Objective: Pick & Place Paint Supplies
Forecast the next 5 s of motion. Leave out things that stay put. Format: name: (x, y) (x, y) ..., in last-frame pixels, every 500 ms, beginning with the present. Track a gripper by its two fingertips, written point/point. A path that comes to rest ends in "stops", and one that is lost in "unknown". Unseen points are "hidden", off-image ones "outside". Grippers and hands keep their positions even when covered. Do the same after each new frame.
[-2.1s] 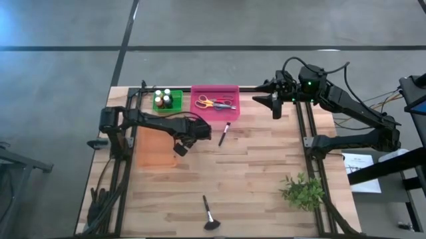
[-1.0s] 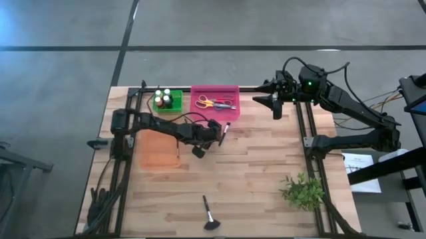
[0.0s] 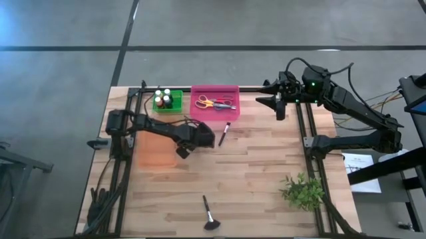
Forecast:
robot's left gripper: (195, 142)/(198, 139) (192, 144)/(196, 141) (189, 145)/(193, 143) (189, 143)/(193, 141) (190, 141)/(194, 139) (190, 140)/(193, 138) (193, 139)/(193, 139) (218, 131)/(218, 131) (190, 127)/(190, 127) (154, 144)/(154, 144) (151, 153)/(151, 153)
robot's right gripper: (255, 99)/(256, 92) (255, 99)/(256, 92) (255, 99)/(256, 92) (255, 99)/(256, 92) (255, 99)/(256, 92) (255, 99)/(256, 92) (257, 99)/(258, 91) (258, 99)/(258, 91) (258, 97)/(259, 89) (258, 92)/(259, 85) (257, 89)/(259, 82)

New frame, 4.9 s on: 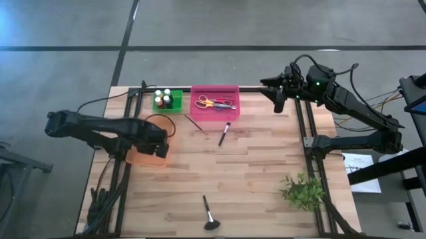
small black and silver brush: hidden (157, 148) (161, 152) (167, 153) stops
robot's left gripper: (151, 152)/(151, 152) (153, 152)/(158, 153) (162, 156)/(166, 158) (163, 154)/(167, 155) (199, 151)/(201, 154) (220, 144)/(224, 142) (210, 134)/(214, 132) (207, 137)/(211, 135) (208, 139)/(212, 136) (206, 136)/(209, 133) (206, 136)/(210, 133)
robot's right gripper: (257, 89)/(259, 82) (257, 88)/(260, 81) (257, 88)/(260, 82) (256, 91)/(259, 85) (256, 91)/(259, 85) (261, 93)/(263, 87) (271, 95)/(271, 88) stops

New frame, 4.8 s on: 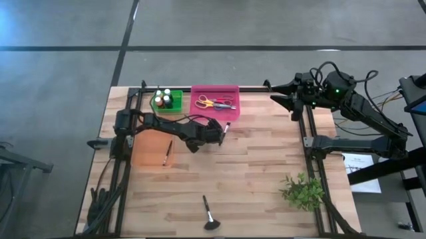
robot's left gripper: (206, 136)/(209, 133) (207, 136)/(210, 133) (207, 136)/(208, 136) (211, 144)/(211, 144) (196, 144)/(196, 144) (184, 137)/(184, 137) (165, 130)/(165, 130) (153, 138)/(154, 138) (160, 144)/(166, 148) (171, 129)/(176, 136) (170, 127)/(174, 134)
robot's right gripper: (269, 97)/(270, 89) (269, 97)/(270, 90) (269, 97)/(270, 90) (271, 97)/(272, 90) (271, 98)/(272, 91) (270, 98)/(271, 90) (269, 98)/(271, 90) (265, 95)/(267, 88) (250, 105)/(252, 100) (231, 165)/(233, 160) (223, 205)/(227, 201)

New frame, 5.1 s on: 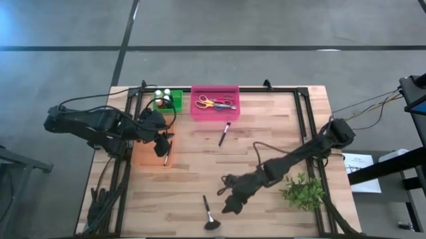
black fan brush: (210, 214) (210, 214) (210, 214) (210, 214) (207, 206) (203, 197) (200, 186) (199, 167) (197, 162) stops
robot's left gripper: (170, 127)/(174, 134) (172, 127)/(176, 134) (172, 129)/(176, 136) (171, 129)/(175, 136) (171, 129)/(175, 136) (173, 136)/(176, 143) (177, 157)/(176, 166) (180, 155)/(181, 164) (191, 158)/(191, 168) (201, 161)/(199, 171) (204, 165)/(203, 175)
robot's right gripper: (222, 211)/(226, 207) (218, 225)/(221, 220) (214, 227)/(218, 222) (215, 227)/(219, 221) (217, 221)/(217, 221) (211, 206)/(211, 206) (206, 184)/(206, 184) (202, 168)/(202, 168) (200, 165)/(200, 165) stops

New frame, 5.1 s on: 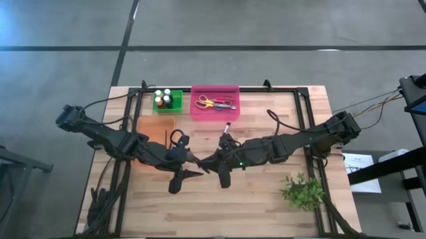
black fan brush: (196, 161) (195, 164) (188, 163) (161, 152) (156, 144) (161, 144) (165, 147) stops
robot's left gripper: (205, 165)/(203, 175) (204, 168)/(204, 171) (201, 169)/(201, 171) (169, 158)/(169, 160) (157, 150)/(158, 151) (160, 150)/(161, 151) (162, 144)/(167, 148) (167, 118)/(170, 123) stops
robot's right gripper: (198, 164)/(198, 164) (198, 163)/(198, 163) (196, 161)/(196, 160) (195, 161)/(197, 152) (197, 163)/(200, 153) (197, 164)/(201, 155) (202, 160)/(208, 152) (210, 142)/(220, 141) (215, 137)/(225, 138) (219, 141)/(229, 142) (228, 140)/(238, 140)

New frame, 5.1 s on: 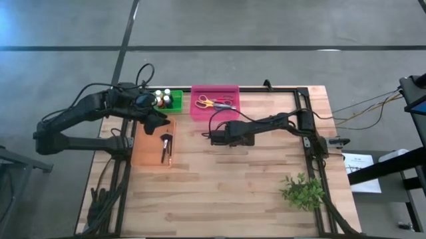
thick-handled black flat brush: hidden hidden hidden (212, 131) (204, 128) (200, 126) (200, 126) (198, 127) (186, 132) (164, 143) (150, 149)
robot's left gripper: (167, 117)/(170, 123) (167, 117)/(170, 122) (167, 117)/(170, 123) (173, 118)/(175, 123) (190, 122)/(188, 124) (199, 123)/(198, 125) (204, 125)/(203, 126) (203, 126)/(203, 127) (191, 129)/(191, 130) (151, 142)/(153, 142) (154, 144)/(156, 144)
robot's right gripper: (228, 140)/(238, 140) (231, 138)/(235, 138) (230, 145)/(231, 145) (215, 140)/(216, 139) (207, 134)/(208, 133) (202, 132)/(203, 132) (202, 131)/(202, 131) (200, 130)/(202, 129) (195, 136)/(205, 129) (198, 150)/(207, 142) (199, 157)/(207, 147)

